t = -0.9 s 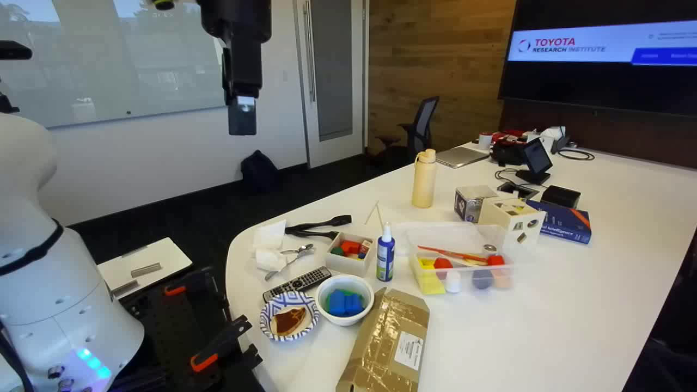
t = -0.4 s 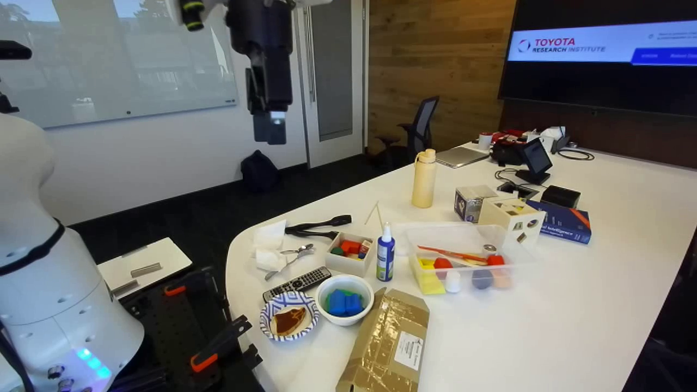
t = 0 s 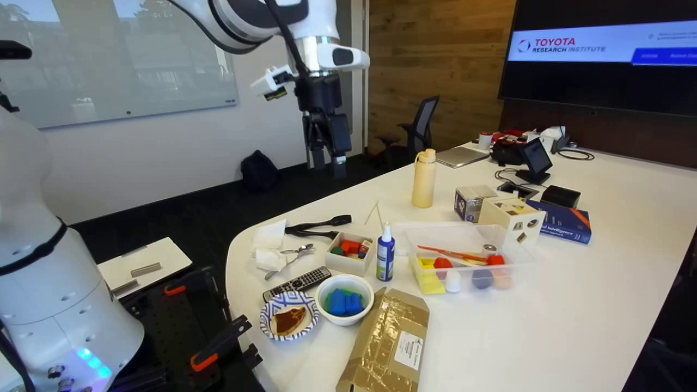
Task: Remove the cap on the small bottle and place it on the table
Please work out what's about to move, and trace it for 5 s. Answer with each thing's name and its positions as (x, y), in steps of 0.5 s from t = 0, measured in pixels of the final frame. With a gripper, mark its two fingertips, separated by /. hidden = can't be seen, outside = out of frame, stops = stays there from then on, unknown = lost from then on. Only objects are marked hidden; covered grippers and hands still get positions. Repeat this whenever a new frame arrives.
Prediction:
small clear bottle cap: (387, 229) (387, 229) (387, 229) (387, 229) (387, 229) (387, 229) (388, 229) (390, 229) (393, 220) (394, 230) (393, 248)
gripper: (341, 177)/(322, 170) (373, 211)/(355, 200) (385, 220)/(368, 209) (391, 223)/(375, 212) (395, 228)/(379, 216) (394, 232)/(382, 221) (391, 232)/(386, 228) (391, 231)/(387, 227) (396, 221)/(392, 218) (402, 211)/(398, 208) (406, 238)/(403, 234)

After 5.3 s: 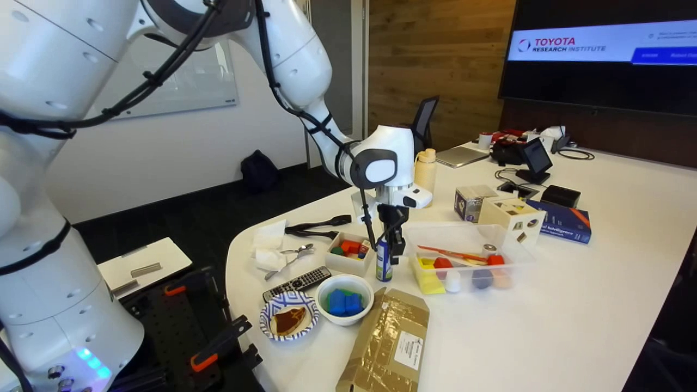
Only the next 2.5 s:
small clear bottle cap: (393, 260) (397, 269) (401, 277) (408, 279) stops
gripper: (395, 263)/(393, 258) (396, 278)/(394, 273) (402, 281)/(401, 274) (410, 281)/(406, 263) (416, 266)/(411, 247) (420, 254)/(414, 236)

